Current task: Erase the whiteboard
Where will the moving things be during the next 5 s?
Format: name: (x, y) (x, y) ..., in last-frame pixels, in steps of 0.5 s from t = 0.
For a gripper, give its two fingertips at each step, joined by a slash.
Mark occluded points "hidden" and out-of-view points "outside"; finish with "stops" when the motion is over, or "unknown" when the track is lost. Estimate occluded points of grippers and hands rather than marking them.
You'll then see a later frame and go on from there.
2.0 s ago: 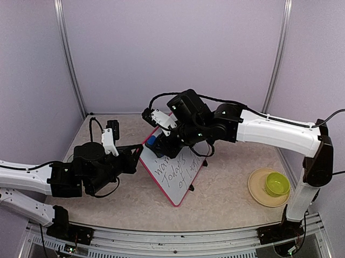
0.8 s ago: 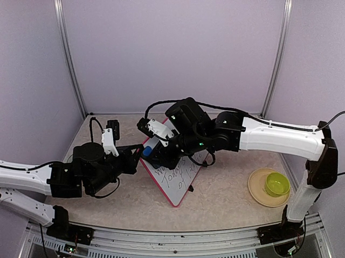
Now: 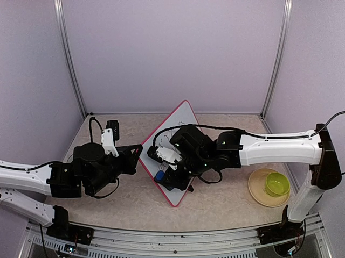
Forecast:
blue and black eraser: (164, 181) (158, 157) (179, 143) (178, 143) (173, 145) (171, 151) (169, 156) (167, 160) (167, 162) (166, 157) (165, 151)
robot's left gripper: (140, 147)/(141, 147) (135, 144)/(144, 143) (137, 138)/(150, 135) (150, 136)/(160, 134) (155, 138)/(156, 138) (154, 140)/(155, 139) (150, 143)/(152, 143) (149, 143)/(150, 143) (150, 141)/(151, 140) stops
robot's right gripper: (162, 182)/(165, 177) (156, 158)/(160, 153) (176, 144)/(181, 141) (176, 144)/(180, 140) (171, 146)/(175, 142) (167, 149)/(171, 145) (162, 155)/(166, 151) (164, 162)/(167, 158) (159, 152)/(162, 148) (165, 165)/(169, 161) (160, 146)/(164, 142)

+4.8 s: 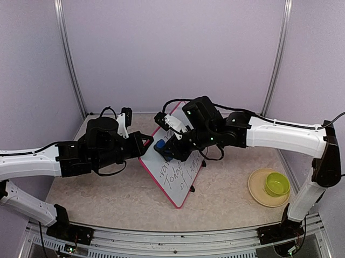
blue and black eraser: (163, 150) (166, 152) (166, 150) (167, 151) (170, 154) (170, 151) (171, 145) (174, 149) (171, 142) (173, 146) (174, 146)
robot's right gripper: (162, 151)/(165, 147) (163, 154)/(167, 150) (168, 160)/(172, 156) (162, 147)/(166, 143) (168, 159)/(172, 155) (164, 142)/(168, 138) (169, 147)/(172, 144) (173, 153)/(176, 149) (167, 141)/(171, 137) (171, 148)/(175, 144) (173, 149)/(176, 146)

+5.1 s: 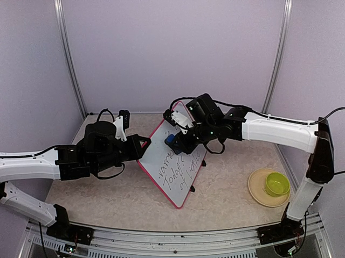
blue and black eraser: (174, 145) (171, 137) (178, 145) (174, 138) (177, 142) (174, 135) (175, 138) (173, 137) (175, 138) (180, 143) (181, 143)
robot's right gripper: (171, 146)/(175, 142) (167, 137)/(171, 134) (176, 148)/(180, 144) (171, 137)/(174, 134) (171, 139)/(175, 136) (173, 143)/(177, 140) (170, 140)/(174, 137) (172, 141)/(175, 138) (172, 140)/(176, 137) (173, 137)/(177, 134) (176, 141)/(180, 137)

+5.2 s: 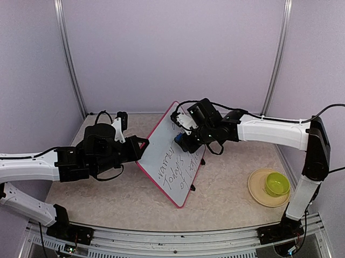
blue and black eraser: (182, 143) (178, 135) (178, 134) (177, 130) (179, 132) (177, 125) (179, 129) (179, 129) (179, 126) (180, 125) (182, 126)
robot's right gripper: (179, 144)/(183, 141) (172, 130)/(176, 127) (178, 142)/(182, 138) (170, 125)/(174, 122) (179, 138)/(183, 135) (174, 126)/(178, 123) (177, 134)/(181, 131) (173, 125)/(177, 122) (181, 134)/(185, 131) (177, 126)/(181, 123) (181, 130)/(185, 128)

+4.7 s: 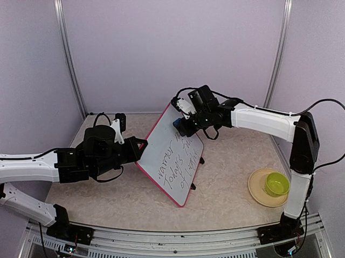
blue and black eraser: (181, 127) (182, 125) (183, 118) (183, 111) (181, 110) (176, 115) (171, 122) (164, 133) (162, 139) (174, 124) (182, 113)
robot's right gripper: (178, 129)/(182, 126) (180, 126)/(184, 123) (179, 120)/(183, 117) (179, 108)/(183, 105) (177, 110)/(181, 107) (173, 116)/(177, 112) (166, 123)/(170, 119) (159, 133)/(163, 129) (156, 141)/(160, 136) (172, 127)/(176, 123) (180, 111)/(184, 108)

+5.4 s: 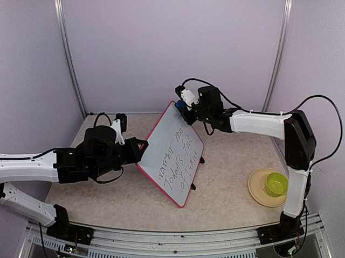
blue and black eraser: (183, 110) (177, 111) (170, 121) (164, 132) (161, 140) (158, 149) (153, 161) (149, 173) (159, 177) (162, 178) (157, 174)
robot's right gripper: (179, 110)/(183, 107) (173, 111)/(177, 107) (167, 122)/(171, 117) (157, 135)/(161, 130) (157, 141)/(161, 136) (154, 150)/(158, 145) (148, 164)/(151, 158) (143, 173)/(147, 167) (160, 169)/(163, 162) (159, 182)/(161, 176) (152, 175)/(154, 169)

